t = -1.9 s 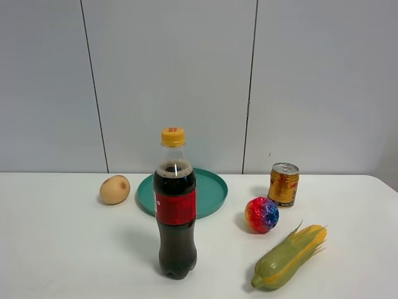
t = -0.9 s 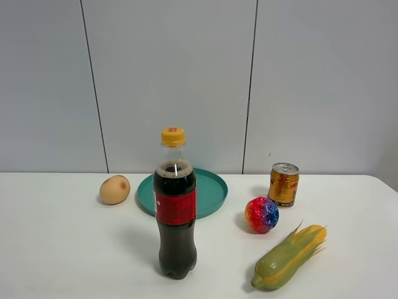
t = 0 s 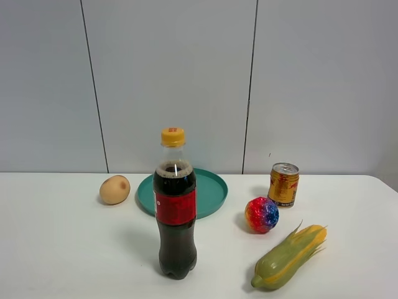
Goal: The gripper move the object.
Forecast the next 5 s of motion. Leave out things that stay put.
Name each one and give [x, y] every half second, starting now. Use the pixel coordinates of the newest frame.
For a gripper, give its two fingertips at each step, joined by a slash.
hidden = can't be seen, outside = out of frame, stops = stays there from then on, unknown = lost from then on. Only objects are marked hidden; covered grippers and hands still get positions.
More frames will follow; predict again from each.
gold drink can: [284, 185] [284, 185] [284, 185] [284, 185] [284, 185] [284, 185] [284, 185] [280, 171] [256, 100] [119, 51] [41, 148]
black robot gripper: outside outside outside [284, 151]/[330, 144] [270, 170]/[312, 164] [263, 186]/[301, 179] [268, 189]/[296, 184] [264, 173]/[293, 168] [240, 104]/[270, 98] [99, 61]/[132, 50] [41, 149]/[56, 142]

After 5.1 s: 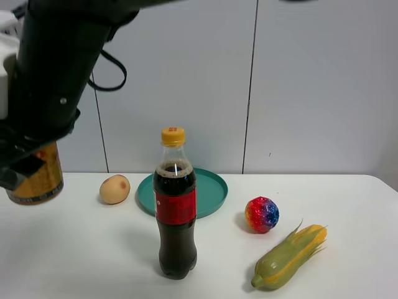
gold drink can: [32, 169] [55, 227] [63, 244] [72, 245] [76, 246] stops
black robot gripper: [36, 168]/[47, 162] [56, 237]/[64, 223] [64, 258]/[71, 241] [72, 259]/[80, 242] [78, 260]/[84, 243] [76, 259]/[82, 239] [65, 135]/[76, 111] [58, 45]/[72, 17] outside outside outside

